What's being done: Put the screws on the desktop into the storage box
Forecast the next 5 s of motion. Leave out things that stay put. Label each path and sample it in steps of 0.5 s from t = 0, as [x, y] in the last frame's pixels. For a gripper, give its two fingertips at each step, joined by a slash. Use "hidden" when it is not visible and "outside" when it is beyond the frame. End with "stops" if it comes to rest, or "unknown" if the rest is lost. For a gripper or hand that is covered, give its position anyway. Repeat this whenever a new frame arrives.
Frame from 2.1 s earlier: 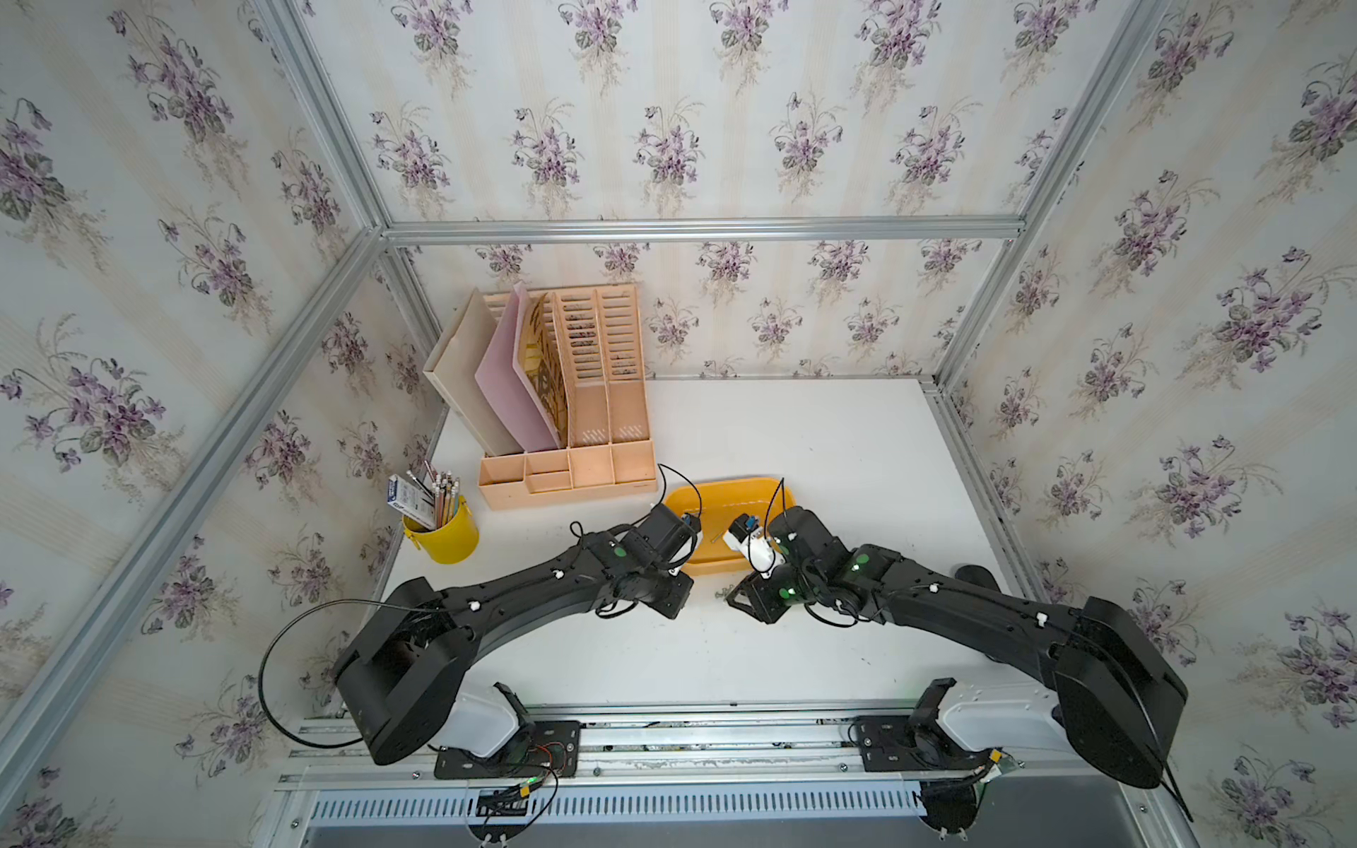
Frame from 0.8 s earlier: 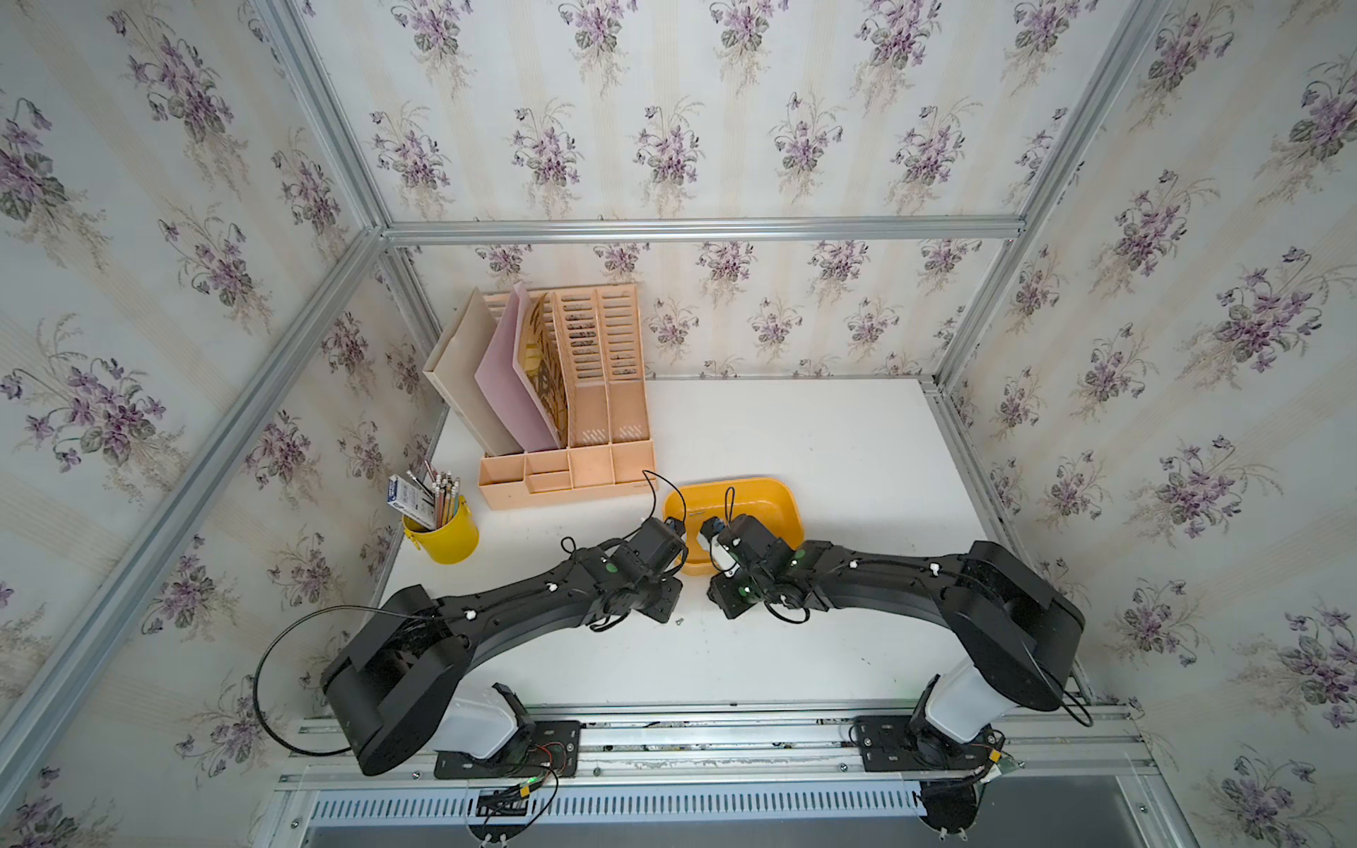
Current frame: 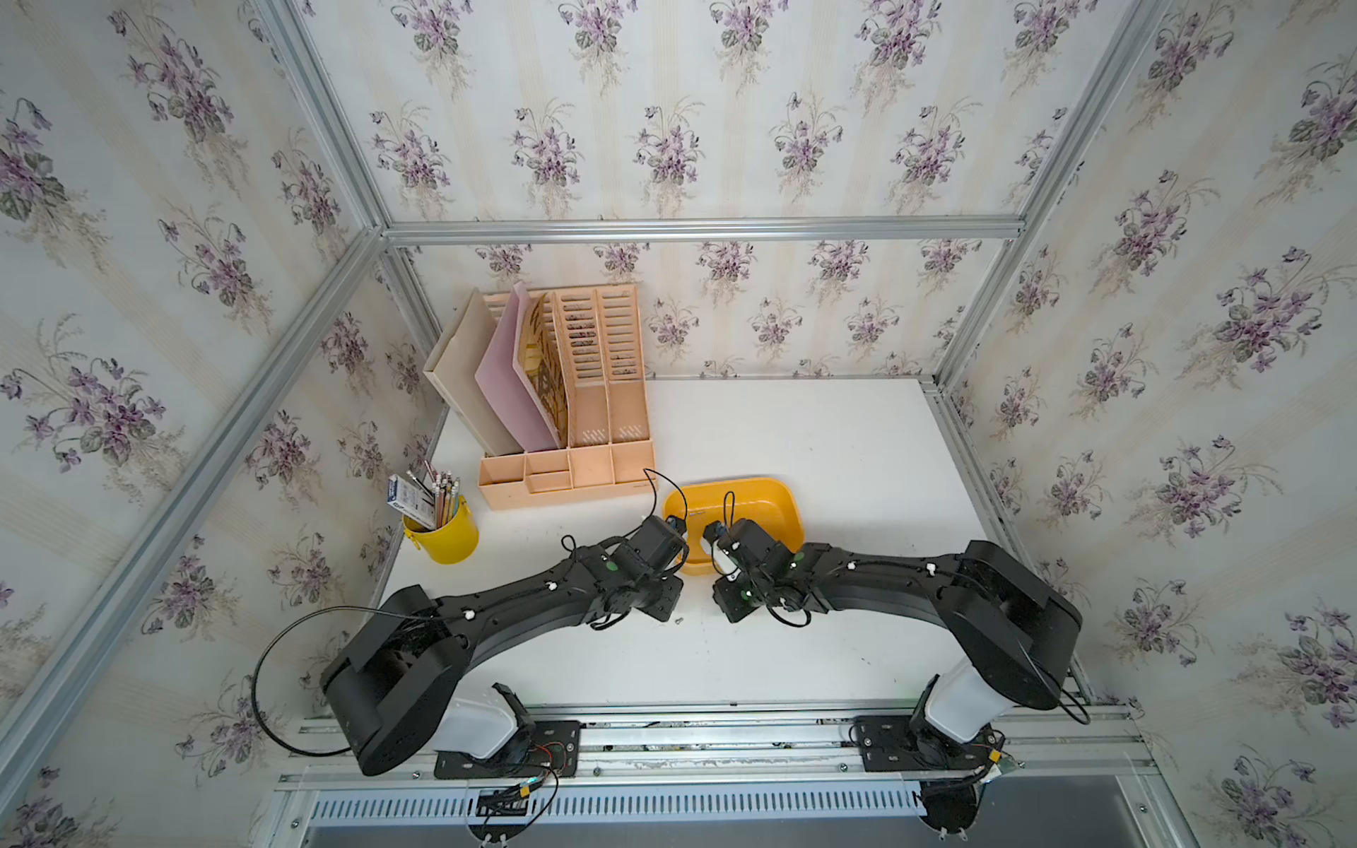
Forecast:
robot's left gripper: [656, 586]/[675, 596] [655, 586]/[675, 596] [656, 586]/[676, 597] [664, 587]/[685, 598] [667, 586]/[689, 597] [668, 587]/[690, 599] [669, 586]/[692, 598] [677, 587]/[699, 600] [696, 594]/[719, 607] [704, 594]/[722, 605] [713, 594]/[720, 598]
robot's right gripper: [715, 599]/[722, 594] [715, 601]/[723, 596] [725, 592]/[738, 585] [724, 589]/[735, 584] [727, 592]/[737, 587] [731, 593]/[739, 589] [732, 583]/[734, 582] [740, 524]/[741, 524] [738, 526]/[748, 522] [753, 518]/[762, 514] [753, 510]/[762, 507]

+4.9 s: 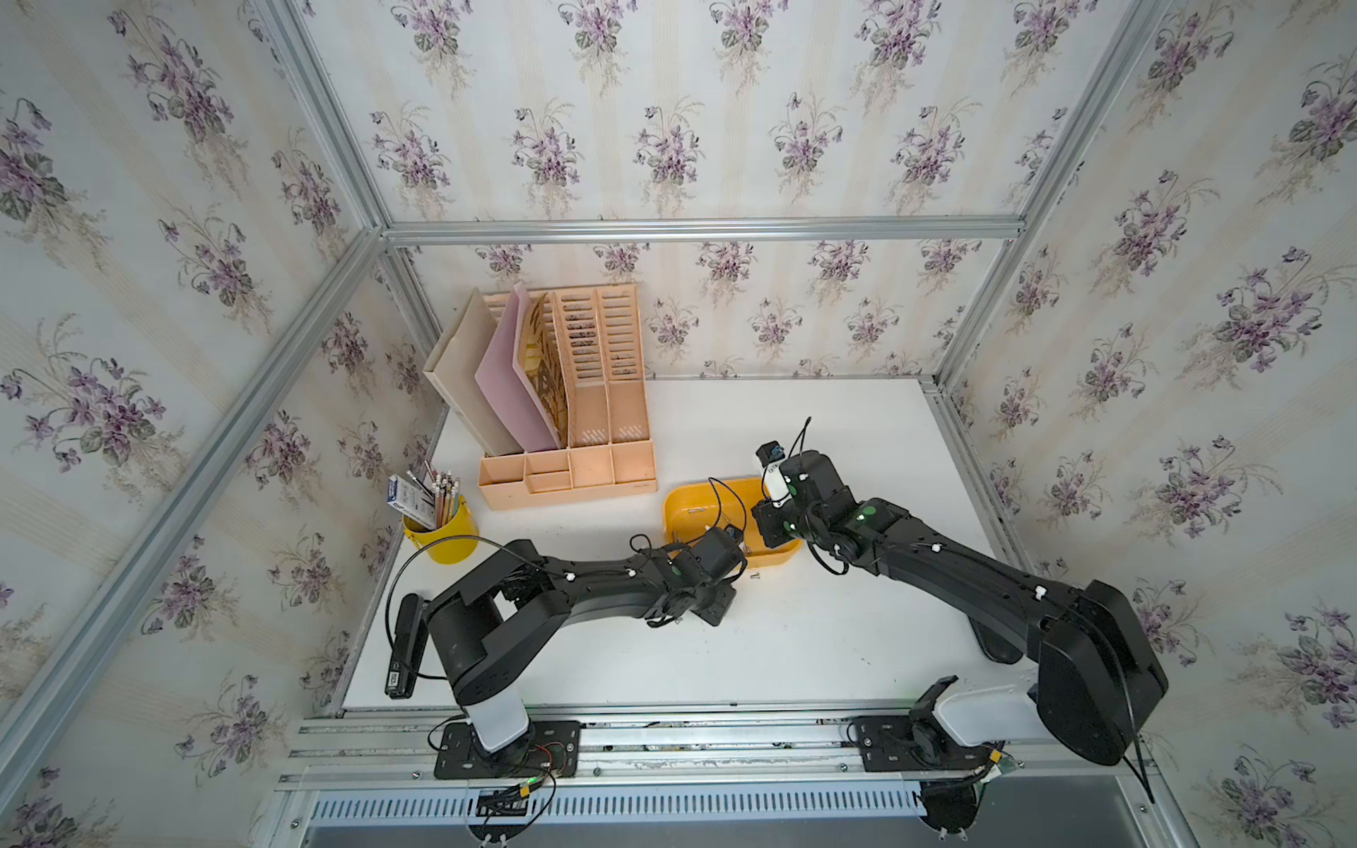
robot's left gripper: [712, 593]/[721, 599] [716, 599]/[716, 599] [727, 553]/[727, 553] [715, 532]/[715, 532] [706, 535]/[718, 542] [699, 536]/[713, 544] [696, 539]/[710, 547] [671, 576]/[689, 584] [664, 605]/[687, 616] stops
robot's right gripper: [753, 511]/[761, 508] [760, 516]/[768, 512] [776, 554]/[784, 551] [762, 593]/[776, 590] [757, 583]/[772, 580] [754, 578]/[763, 576] [759, 577]/[760, 577] [754, 561]/[756, 560] [754, 586]/[770, 581] [753, 579]/[763, 576] [759, 577]/[760, 577]

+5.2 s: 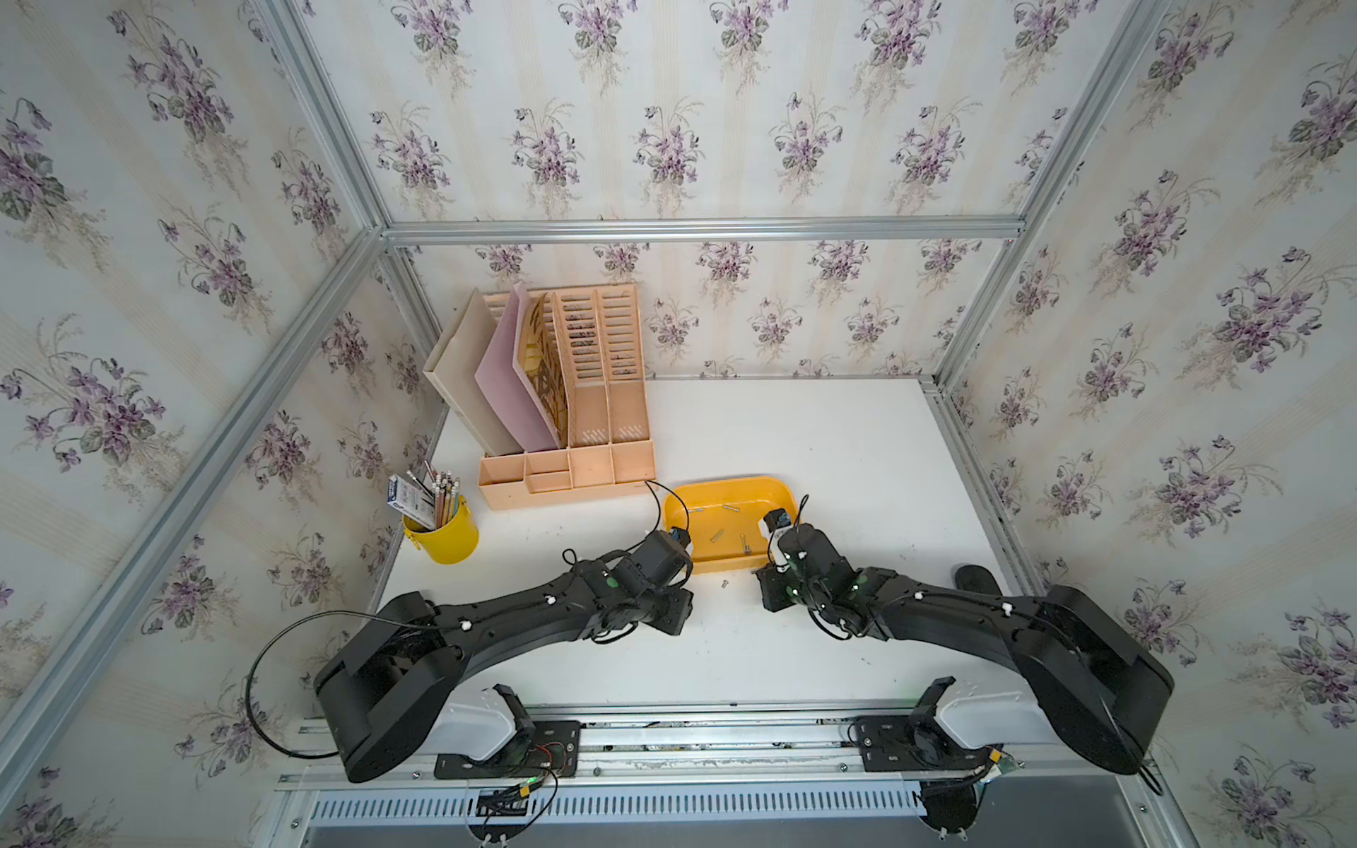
robot's left gripper: [665, 601]/[690, 611] [678, 595]/[705, 607] [704, 590]/[732, 603] [712, 584]/[736, 597] [717, 584]/[732, 593] [725, 585]/[729, 588] [725, 595]/[726, 595] [726, 568]/[726, 568] [672, 576]/[680, 580] [663, 591]/[674, 596] [661, 592]/[674, 598]
robot's right gripper: [759, 574]/[760, 574] [740, 530]/[742, 529] [735, 527]/[746, 524] [758, 517]/[767, 514] [765, 511]/[775, 509] [769, 507]/[779, 504] [773, 507]/[783, 505] [782, 531]/[792, 529] [735, 604]/[750, 596] [725, 603]/[742, 594] [717, 592]/[730, 586]

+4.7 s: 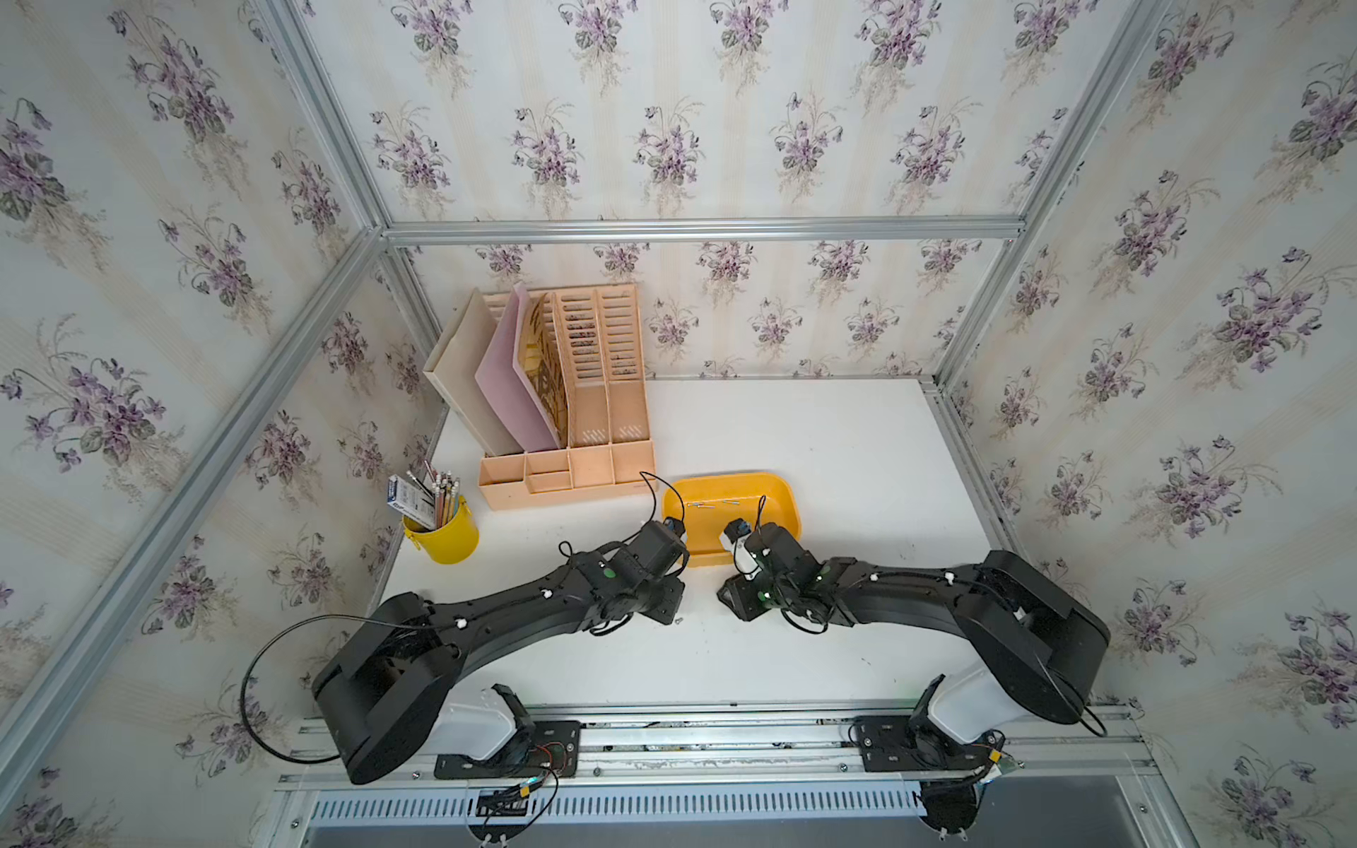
robot's right gripper: [719, 597]/[735, 589] [713, 590]/[724, 584] [713, 596]/[724, 590] [711, 595]/[720, 590] [706, 591]/[714, 586] [705, 593]/[712, 587] [704, 591]/[711, 587] [709, 592]/[713, 589] [709, 591]/[712, 589] [714, 547]/[716, 546] [718, 522]/[725, 519]

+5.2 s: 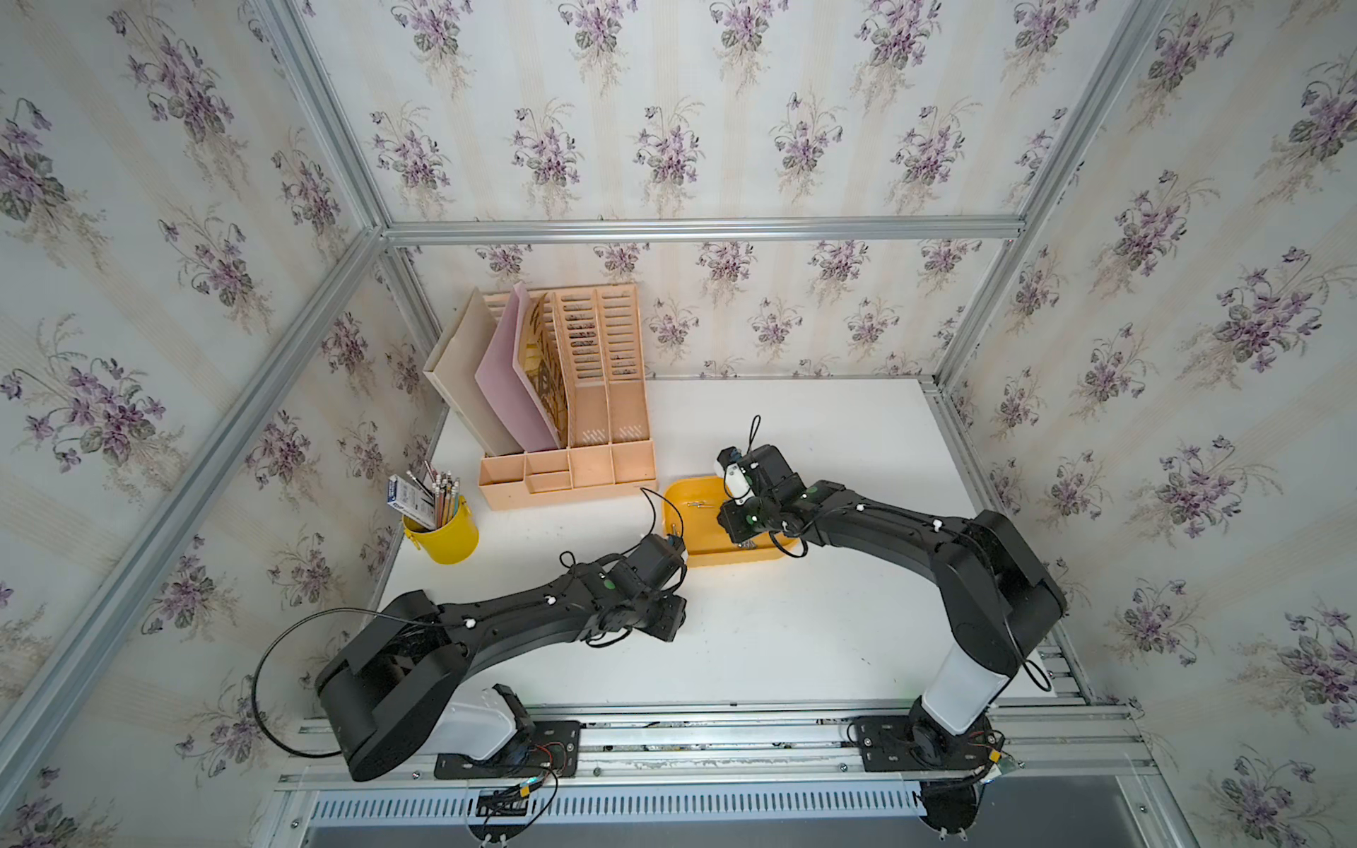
robot's left gripper: [660, 610]/[683, 620] [667, 614]/[685, 623] [670, 618]/[684, 625] [671, 622]/[682, 627] [676, 623]/[684, 628] [682, 624]/[683, 625] [695, 604]/[695, 604] [647, 609]/[653, 611] stops
robot's right gripper: [719, 520]/[727, 516] [724, 518]/[732, 514] [725, 514]/[733, 511] [727, 513]/[735, 509] [730, 502]/[738, 499] [733, 501]/[741, 498] [745, 508]/[753, 504] [716, 594]/[728, 584] [677, 614]/[689, 602] [680, 628]/[690, 618] [678, 627]/[687, 617]

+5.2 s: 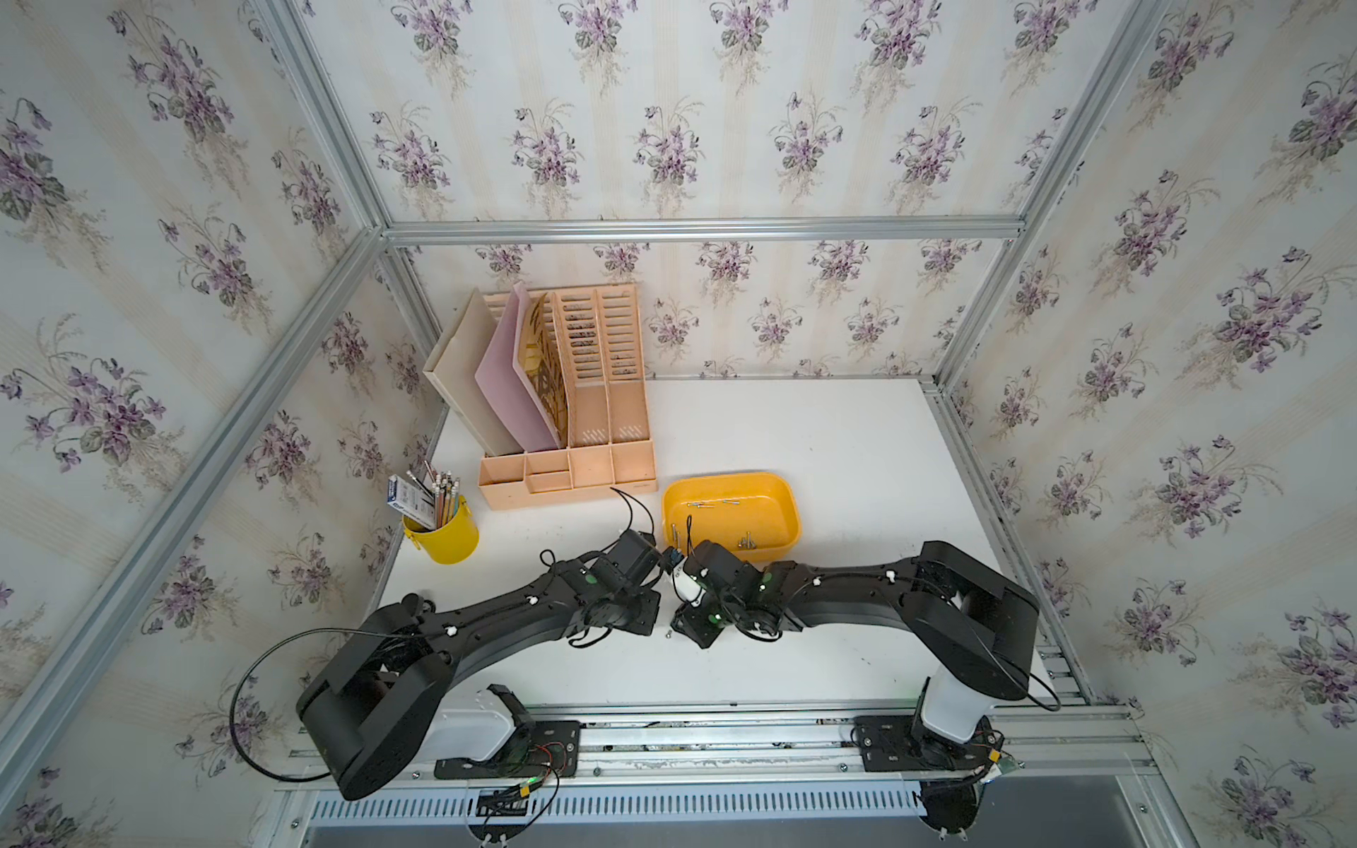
robot's left gripper: [639, 612]/[650, 615] [637, 616]/[647, 618] [634, 613]/[645, 615] [632, 603]/[643, 605] [614, 593]/[624, 593] stops

